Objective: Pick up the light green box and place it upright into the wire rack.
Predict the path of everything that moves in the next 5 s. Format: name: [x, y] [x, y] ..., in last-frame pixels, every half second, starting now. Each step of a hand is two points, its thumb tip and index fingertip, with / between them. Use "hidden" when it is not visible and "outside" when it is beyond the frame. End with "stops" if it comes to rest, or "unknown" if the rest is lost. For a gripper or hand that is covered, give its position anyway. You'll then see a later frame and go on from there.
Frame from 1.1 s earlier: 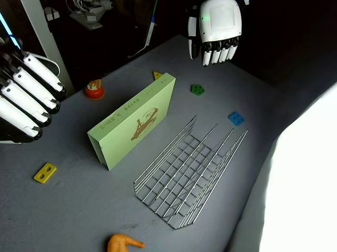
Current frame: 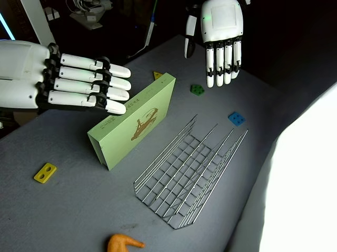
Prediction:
light green box: [132, 120] [132, 120] [132, 120] [132, 120] [132, 120] [130, 119] [133, 108] [136, 95] [146, 90] [164, 104] [171, 112]
left robot hand: [66, 71]/[130, 73] [101, 80]/[151, 83] [119, 90]/[166, 95] [124, 94]/[170, 98] [127, 98]/[168, 103] [130, 99]/[154, 106] [133, 85]/[153, 92] [136, 68]/[157, 73] [146, 56]/[169, 63] [167, 73]/[192, 79] [176, 85]/[201, 91]

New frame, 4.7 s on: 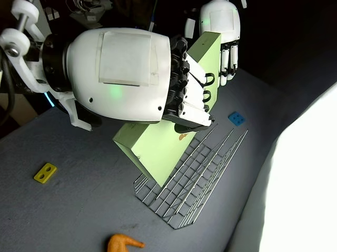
light green box: [170, 109] [172, 114] [172, 117] [172, 124] [173, 135] [175, 146] [177, 151] [179, 152] stops
left robot hand: [175, 81]/[200, 88] [177, 88]/[202, 94] [177, 92]/[201, 98] [177, 103]/[201, 109] [176, 115]/[202, 124] [175, 127]/[204, 139] [175, 130]/[212, 142] [176, 127]/[224, 137] [178, 115]/[236, 125] [154, 93]/[205, 106] [97, 93]/[131, 109]
right robot hand: [186, 60]/[208, 89] [187, 59]/[210, 89] [187, 59]/[210, 89] [187, 60]/[210, 89] [187, 60]/[210, 89] [187, 60]/[210, 89] [187, 60]/[210, 89] [187, 60]/[210, 89] [187, 60]/[210, 89] [189, 60]/[209, 88] [193, 60]/[206, 72]

